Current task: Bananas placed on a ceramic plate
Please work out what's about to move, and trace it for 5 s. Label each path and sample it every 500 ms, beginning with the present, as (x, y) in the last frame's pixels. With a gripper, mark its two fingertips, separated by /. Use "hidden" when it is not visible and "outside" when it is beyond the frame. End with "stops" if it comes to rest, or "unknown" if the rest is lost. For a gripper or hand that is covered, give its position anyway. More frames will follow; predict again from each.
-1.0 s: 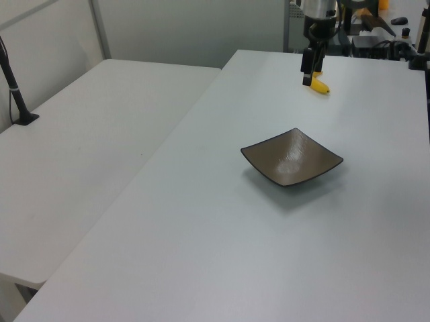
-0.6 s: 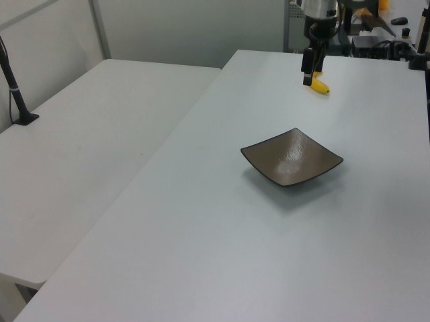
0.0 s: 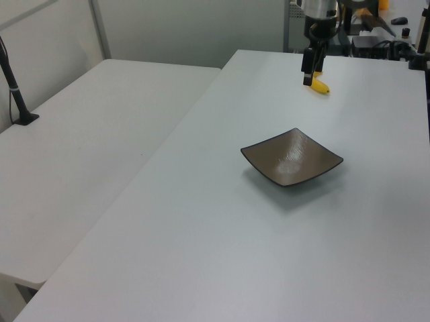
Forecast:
gripper: (317, 72)/(307, 85) (318, 71)/(308, 83) (318, 57)/(305, 67) (326, 49)/(309, 57) (323, 59)/(304, 64) (322, 69)/(302, 72) (323, 74)/(303, 77) (320, 84)/(302, 87) (311, 81)/(305, 82) (305, 77)/(299, 78) (309, 79)/(304, 81)

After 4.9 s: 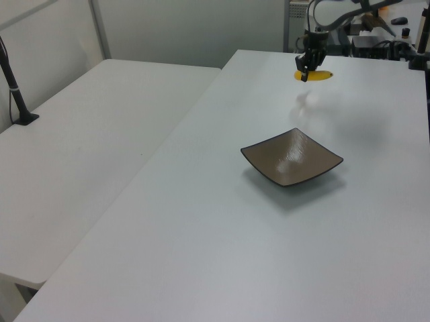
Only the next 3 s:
yellow banana: (313, 76) (304, 85) (296, 110) (288, 146) (285, 159) (286, 157) (287, 155)
gripper: (310, 79)/(304, 81) (300, 87)/(296, 90) (292, 113)/(289, 118) (288, 125)/(285, 133) (289, 107)/(282, 123) (306, 85)/(300, 101) (321, 68)/(315, 83)

